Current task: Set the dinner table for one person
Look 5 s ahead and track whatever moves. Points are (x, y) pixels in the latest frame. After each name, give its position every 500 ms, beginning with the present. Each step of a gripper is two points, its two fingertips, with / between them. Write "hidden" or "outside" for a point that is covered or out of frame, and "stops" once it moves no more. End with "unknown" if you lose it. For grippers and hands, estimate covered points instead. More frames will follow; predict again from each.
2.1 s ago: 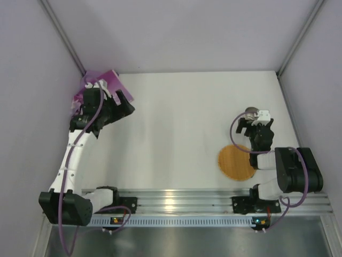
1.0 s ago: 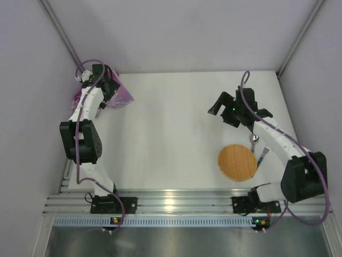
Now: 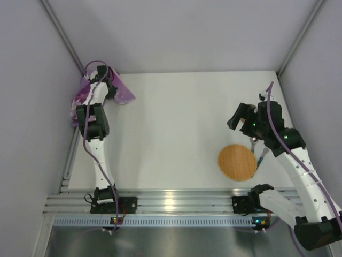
purple printed placemat: (99, 96) (141, 95) (168, 97) (168, 97) (168, 97) (168, 97) (168, 97) (172, 99) (184, 110) stops
robot's left gripper: (114, 97)/(114, 97) (161, 90)/(169, 83) (167, 97)/(181, 87) (167, 110)/(179, 105) (169, 117)/(179, 111) (164, 117)/(172, 112) (170, 110)/(170, 110) (187, 113)/(187, 113) (200, 133)/(217, 134) (162, 124)/(178, 119) (148, 139)/(159, 133)
robot's right gripper: (229, 122)/(247, 129) (229, 125)/(248, 130) (222, 133)/(240, 138) (215, 129)/(232, 134) (224, 142)/(242, 146) (227, 147)/(246, 150) (227, 147)/(246, 149) (224, 146)/(243, 148) (221, 143)/(240, 146) (215, 140)/(232, 144) (208, 138)/(224, 144)

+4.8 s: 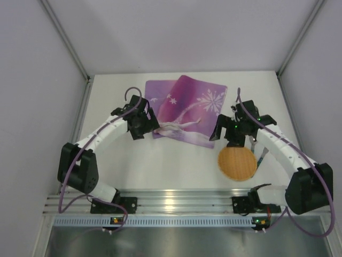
purple printed placemat: (185, 111) (185, 111) (186, 111) (186, 110) (186, 110) (181, 110) (176, 116) (171, 125) stops
metal cup: (248, 114) (248, 114) (248, 114) (248, 114) (248, 114) (248, 114) (245, 110) (241, 106) hidden (241, 105) (241, 107)
robot's left gripper: (144, 137)/(159, 130) (148, 142)/(156, 138) (151, 138)/(157, 135) (156, 134)/(156, 134) (156, 134)/(156, 134) (148, 135)/(148, 135) (119, 142)/(119, 142) (121, 155)/(121, 155) (113, 148)/(125, 141) (110, 141)/(125, 132) (113, 142)/(128, 133)
robot's right gripper: (210, 139)/(227, 145) (208, 138)/(224, 144) (208, 138)/(224, 144) (206, 140)/(222, 146) (204, 138)/(213, 142) (207, 137)/(207, 137) (226, 134)/(227, 134) (222, 146)/(222, 146) (217, 136)/(227, 139) (226, 106)/(238, 109) (230, 104)/(240, 107)

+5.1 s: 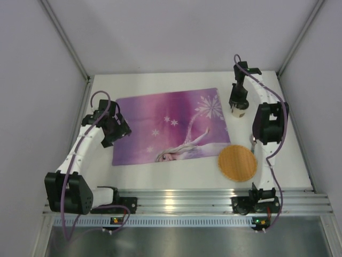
metal cup: (240, 108) (225, 97) (208, 95) stops
round woven orange plate: (237, 162) (237, 162) (237, 162) (237, 162) (237, 162) (237, 162) (237, 162) (237, 162) (238, 162) (239, 163) (223, 159)
robot's left gripper: (113, 144)/(128, 135) (115, 152)/(130, 143) (115, 151)/(130, 142) (117, 148)/(132, 139) (122, 126)/(136, 119) (155, 114)/(169, 109) (208, 145)/(219, 145) (213, 161)/(223, 160) (220, 163)/(228, 162) (226, 158)/(226, 158) (211, 156)/(212, 156)
robot's right gripper: (232, 108)/(235, 109) (219, 96)/(220, 96) (202, 93)/(202, 93) (191, 91)/(206, 94) (222, 91)/(237, 97) (231, 123)/(247, 132) (240, 135)/(256, 148) (244, 136)/(259, 149) (242, 138)/(257, 151) (242, 139)/(257, 152) (244, 135)/(260, 147)

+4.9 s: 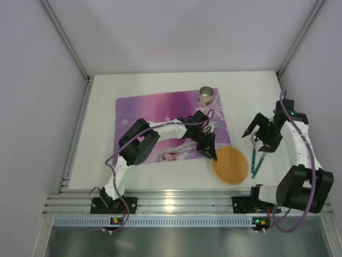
round woven orange plate: (230, 165) (184, 120) (169, 125) (167, 125) stops
teal-handled spoon: (254, 152) (254, 152) (254, 152) (254, 152) (254, 152) (254, 153) (245, 136) (213, 126) (201, 127) (198, 129) (198, 130)
robot's left gripper: (216, 159)/(216, 159) (171, 121)/(171, 121) (156, 129)/(156, 129) (151, 130)/(160, 123) (148, 130)/(157, 123) (146, 130)/(155, 124) (146, 127)/(156, 121) (146, 124)/(156, 118) (141, 129)/(152, 123) (140, 131)/(151, 125) (142, 133)/(153, 127)
robot's right gripper: (244, 137)/(259, 149) (244, 129)/(258, 143) (242, 131)/(256, 144) (249, 140)/(265, 152) (248, 146)/(262, 154) (254, 151)/(256, 152) (252, 143)/(252, 143) (212, 120)/(212, 120) (200, 126)/(200, 126) (197, 127)/(201, 127) (217, 129)/(230, 131)

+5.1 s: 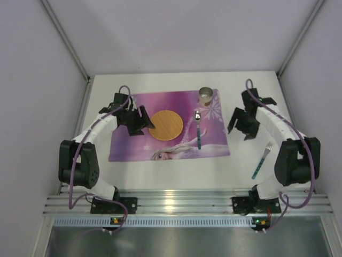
teal-handled fork: (262, 160) (262, 160) (262, 161) (263, 157) (241, 124) hidden hidden hidden (169, 104) (142, 115) (140, 122)
robot's left gripper: (144, 133)/(154, 127) (150, 138)/(159, 132) (151, 140)/(160, 135) (150, 140)/(160, 135) (185, 112)/(199, 116) (205, 119)/(217, 128) (205, 123)/(212, 129) (203, 124)/(205, 125) (187, 116)/(189, 116) (142, 132)/(144, 132) (140, 135)/(143, 135)
robot's right gripper: (230, 133)/(244, 139) (257, 147)/(271, 159) (263, 158)/(272, 166) (266, 157)/(266, 158) (242, 121)/(242, 121) (215, 116)/(216, 116) (212, 117)/(213, 117) (209, 115)/(212, 118) (212, 100)/(226, 113) (226, 96)/(240, 110) (228, 101)/(241, 114)

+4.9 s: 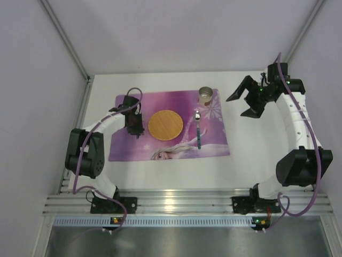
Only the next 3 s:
teal-handled fork: (139, 122) (142, 128) stops
robot's left gripper: (141, 134)/(143, 134) (137, 132)/(143, 131) (119, 117)/(130, 116) (111, 135)/(125, 134) (111, 127)/(127, 125) stops
robot's right gripper: (228, 101)/(241, 114) (228, 101)/(241, 114) (229, 87)/(245, 93) (237, 101)/(256, 106) (228, 105)/(246, 109) (222, 102)/(238, 108) (230, 120)/(249, 122)

